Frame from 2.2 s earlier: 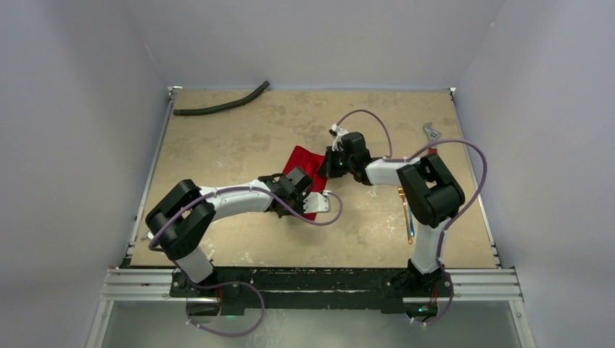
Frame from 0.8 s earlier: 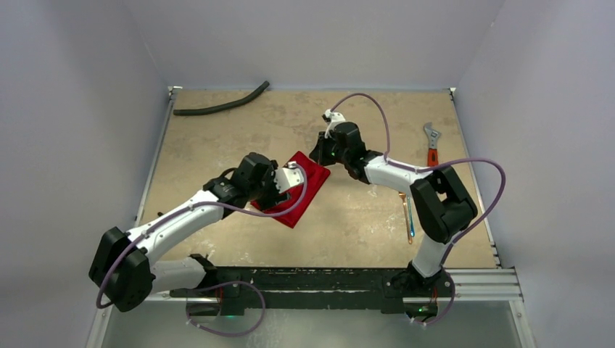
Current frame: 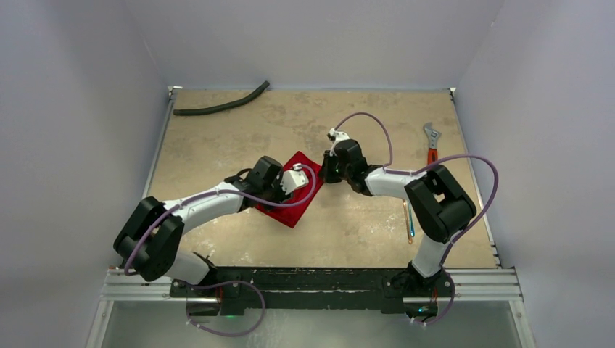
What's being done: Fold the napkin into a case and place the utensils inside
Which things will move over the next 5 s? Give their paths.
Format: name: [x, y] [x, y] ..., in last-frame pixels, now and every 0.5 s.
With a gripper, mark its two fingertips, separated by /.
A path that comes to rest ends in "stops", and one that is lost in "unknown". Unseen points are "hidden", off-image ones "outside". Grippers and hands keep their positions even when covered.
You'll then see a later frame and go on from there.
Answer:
red napkin: [292, 188] [292, 188] [292, 188] [292, 189] [293, 190] [293, 191] [294, 193] [293, 195] [293, 194] [299, 201] [299, 201]
robot's left gripper: [271, 190]/[276, 201] [274, 181]/[282, 196] [273, 190]/[278, 200] [272, 199]/[273, 201] [274, 203]/[274, 204] [275, 206]/[276, 207] [277, 204]/[277, 206] [276, 209]/[276, 210] [280, 203]/[281, 204] [282, 219]/[282, 220] [283, 211]/[284, 220]
robot's right gripper: [318, 174]/[318, 174] [320, 181]/[320, 181] [320, 181]/[320, 181] [320, 182]/[320, 182] [321, 182]/[321, 182] [321, 182]/[321, 182] [326, 182]/[326, 182] [318, 184]/[318, 184] [319, 184]/[319, 184] [320, 187]/[320, 187] [314, 172]/[314, 172]

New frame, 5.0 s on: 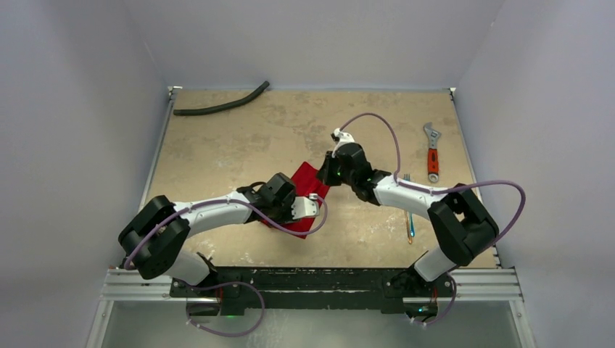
red napkin: [299, 201] [298, 202] [300, 203] [303, 203] [305, 200] [302, 195] [301, 190] [304, 187] stops
robot's left gripper: [283, 211]/[284, 220] [285, 201]/[288, 217] [280, 194]/[287, 215] [274, 213]/[274, 221] [273, 211]/[273, 212] [274, 199]/[274, 200] [276, 193]/[276, 194] [279, 209]/[278, 210] [282, 195]/[281, 222] [267, 190]/[272, 208] [273, 196]/[275, 213]
robot's right gripper: [316, 175]/[316, 175] [300, 182]/[300, 182] [310, 184]/[310, 184] [317, 184]/[317, 184] [309, 187]/[309, 187] [299, 212]/[299, 212] [299, 203]/[299, 203] [302, 206]/[302, 206] [297, 193]/[297, 193] [301, 206]/[301, 206] [300, 211]/[300, 211]

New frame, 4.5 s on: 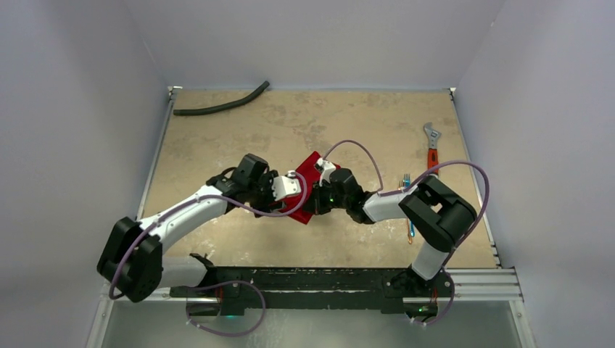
red napkin: [307, 187] [308, 187] [308, 187] [308, 187] [307, 189] [306, 192] [305, 198] [302, 199] [304, 197] stops
robot's left gripper: [268, 191]/[272, 209] [273, 197]/[275, 214] [275, 201]/[275, 207] [283, 208]/[283, 209] [282, 217]/[281, 218] [282, 216]/[281, 217] [266, 207]/[264, 218] [281, 181]/[284, 188] [282, 192]/[285, 198] [271, 198]/[272, 203] [269, 184]/[268, 194]
robot's right gripper: [301, 207]/[301, 207] [300, 211]/[300, 211] [300, 212]/[300, 212] [299, 212]/[299, 212] [302, 213]/[302, 213] [281, 193]/[281, 193] [284, 194]/[284, 194] [288, 190]/[288, 190] [302, 170]/[302, 170] [320, 182]/[320, 182] [324, 177]/[324, 177]

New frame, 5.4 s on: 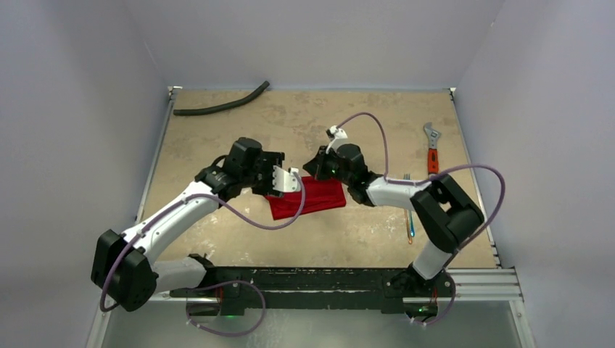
robot's left gripper: [275, 160]/[275, 182] [280, 205]/[271, 223] [283, 206]/[277, 218] [285, 203]/[281, 210] [287, 199]/[283, 207] [287, 201]/[287, 202] [285, 200]/[284, 202] [283, 203]/[283, 204] [277, 205]/[277, 207] stops
robot's right gripper: [304, 165]/[304, 165] [298, 161]/[298, 161] [283, 177]/[283, 177] [290, 189]/[290, 189] [290, 189]/[290, 189] [290, 189]/[290, 189] [293, 188]/[294, 188] [305, 186]/[321, 175] [309, 174]/[328, 161] [331, 124]/[354, 118] [313, 183]/[332, 163]

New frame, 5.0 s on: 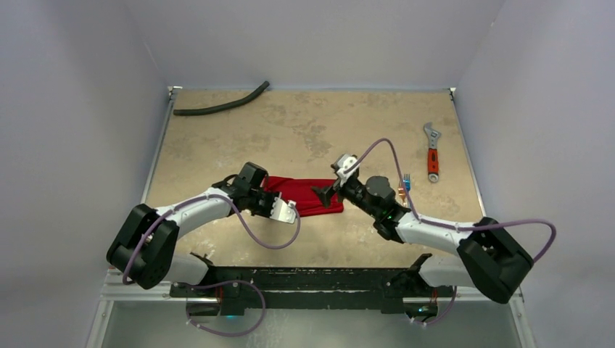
robot's left gripper: [277, 207]/[277, 208] [278, 206]/[277, 208] [276, 206]/[276, 208] [272, 208]/[272, 209] [276, 208]/[276, 209] [273, 206]/[273, 207] [275, 208]/[274, 209] [277, 210]/[276, 212] [276, 213]/[275, 214] [274, 212]/[272, 217] [265, 200]/[265, 207]
robot's right gripper: [311, 185]/[330, 165] [296, 218]/[307, 194] [283, 225]/[293, 200] [282, 221]/[291, 199] [284, 227]/[297, 206] [280, 221]/[291, 201] [281, 211]/[293, 194] [281, 218]/[292, 199] [276, 215]/[284, 199] [277, 214]/[279, 209] [278, 213]/[279, 210]

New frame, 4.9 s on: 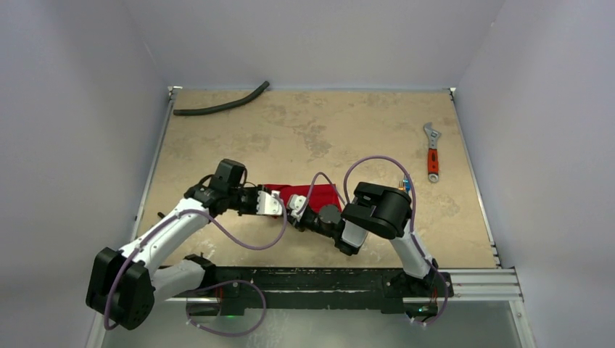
red napkin: [301, 200] [299, 201] [299, 204] [298, 215] [294, 218] stops
robot's left gripper: [266, 200]/[265, 208] [265, 192]/[268, 198] [267, 196]/[269, 201] [269, 196]/[269, 197] [268, 196]/[268, 197] [264, 198]/[264, 200] [267, 196]/[267, 197] [265, 196]/[266, 199] [266, 205]/[265, 219] [272, 194]/[269, 220] [268, 188]/[269, 212]
robot's right gripper: [278, 213]/[279, 210] [278, 214]/[279, 211] [277, 216]/[278, 214] [273, 216]/[273, 216] stops

